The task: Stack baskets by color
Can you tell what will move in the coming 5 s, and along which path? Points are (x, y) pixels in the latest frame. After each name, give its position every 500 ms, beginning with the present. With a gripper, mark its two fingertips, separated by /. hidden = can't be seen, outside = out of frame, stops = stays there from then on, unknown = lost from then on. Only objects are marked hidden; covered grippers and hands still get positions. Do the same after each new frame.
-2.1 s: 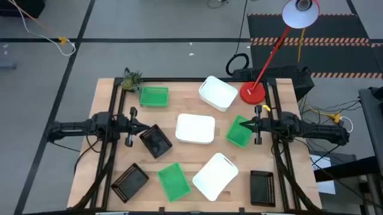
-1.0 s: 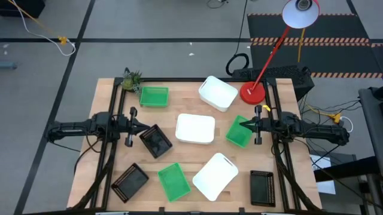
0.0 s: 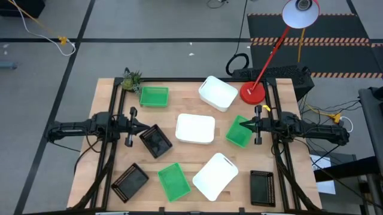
robot's left gripper: (150, 128)/(150, 128) (150, 128)/(150, 128) (150, 128)/(150, 128) (150, 128)/(150, 128) (150, 128)/(150, 128) (150, 128)/(150, 128) (150, 128)/(150, 128) (149, 127)/(149, 127) (144, 118)/(143, 118) (152, 116)/(151, 117) (161, 119)/(161, 119)
robot's right gripper: (239, 125)/(239, 125) (239, 125)/(239, 125) (239, 125)/(239, 125) (239, 125)/(239, 125) (240, 123)/(240, 123) (243, 116)/(243, 116) (237, 111)/(237, 111) (231, 112)/(231, 112) (229, 108)/(229, 108) (218, 118)/(218, 118) (215, 115)/(215, 115)

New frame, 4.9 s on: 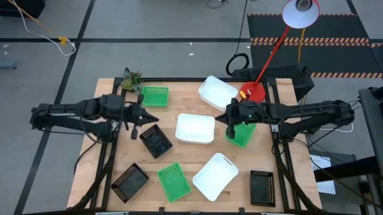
white plastic basket: (218, 94) (218, 94) (218, 94) (218, 94) (218, 94) (215, 94) (211, 94) (204, 97) (198, 102) (195, 109) (193, 120)
robot's right gripper: (215, 119)/(215, 119) (217, 107)/(217, 107) (222, 102)/(222, 100) (223, 105)/(224, 100) (223, 107)/(224, 102) (224, 106)/(225, 105) (220, 105)/(220, 105) (212, 120)/(212, 120) (212, 123)/(212, 123) (210, 131)/(210, 131) (209, 136)/(209, 136)

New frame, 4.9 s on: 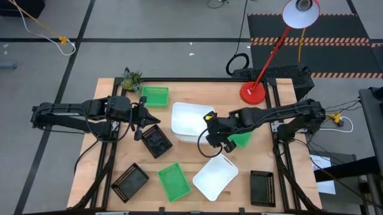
robot's right gripper: (209, 136)/(209, 136) (208, 136)/(208, 136) (211, 137)/(211, 137) (210, 139)/(210, 139) (211, 141)/(210, 139) (210, 141)/(208, 139) (213, 137)/(210, 130) (214, 133)/(214, 126) (209, 148)/(209, 143) (211, 139)/(211, 139) (213, 138)/(213, 137)

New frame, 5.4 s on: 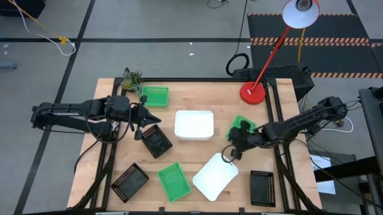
green plastic basket: (241, 131) (241, 131) (241, 130) (239, 128) (234, 126) (226, 123) (216, 127) (207, 133) (199, 135) (196, 135) (195, 133)
robot's left gripper: (161, 120)/(161, 121) (161, 120)/(161, 121) (161, 120)/(161, 121) (162, 119)/(162, 120) (168, 120)/(168, 121) (183, 123)/(183, 128) (191, 134)/(189, 141) (197, 143)/(194, 149) (190, 138)/(186, 143) (185, 137)/(184, 138) (184, 139)/(184, 139)
robot's right gripper: (228, 140)/(229, 139) (234, 144)/(236, 139) (237, 144)/(239, 140) (238, 142)/(238, 141) (237, 136)/(237, 136) (233, 136)/(233, 136) (226, 137)/(226, 136) (218, 144)/(218, 143) (209, 145)/(209, 145) (208, 144)/(208, 144) (206, 146)/(205, 142)

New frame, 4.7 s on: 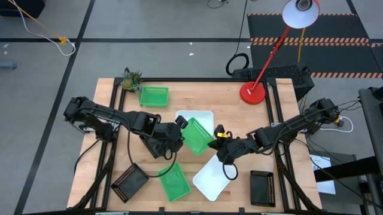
green plastic basket: (196, 136) (194, 131) (179, 118) (167, 106) (158, 95) (154, 90) (154, 90) (153, 91) (154, 92) stops
robot's left gripper: (185, 138)/(184, 138) (183, 136)/(183, 136) (171, 125)/(171, 125) (159, 116)/(159, 116) (153, 103)/(153, 104) (149, 98)/(149, 98) (152, 98)/(151, 98) (150, 98)/(150, 99) (150, 99)/(150, 100) (151, 102)/(151, 103) (150, 98)/(150, 102)
robot's right gripper: (207, 144)/(207, 144) (207, 146)/(206, 139) (217, 145)/(216, 136) stops

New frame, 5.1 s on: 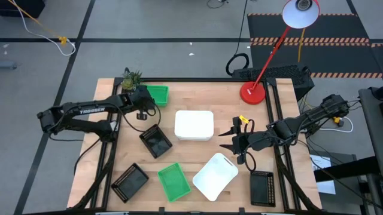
black plastic basket: (156, 141) (156, 141) (156, 141) (156, 141) (156, 141) (154, 140) (152, 139) (158, 137) (182, 138) (201, 146) (209, 151)
robot's left gripper: (150, 97)/(150, 102) (148, 94)/(149, 100) (154, 103)/(155, 110) (152, 141)/(150, 149) (151, 147)/(148, 154) (152, 149)/(149, 153) (150, 150)/(150, 150) (152, 147)/(152, 147) (175, 148)/(174, 148) (200, 158)/(200, 158) (202, 159)/(202, 159)
robot's right gripper: (219, 144)/(219, 135) (219, 144)/(219, 135) (219, 144)/(219, 135) (219, 144)/(219, 135) (219, 144)/(219, 135) (219, 144)/(219, 135) (215, 145)/(215, 136) (207, 148)/(207, 139) (206, 141)/(207, 131) (208, 138)/(208, 129) (209, 135)/(208, 127)

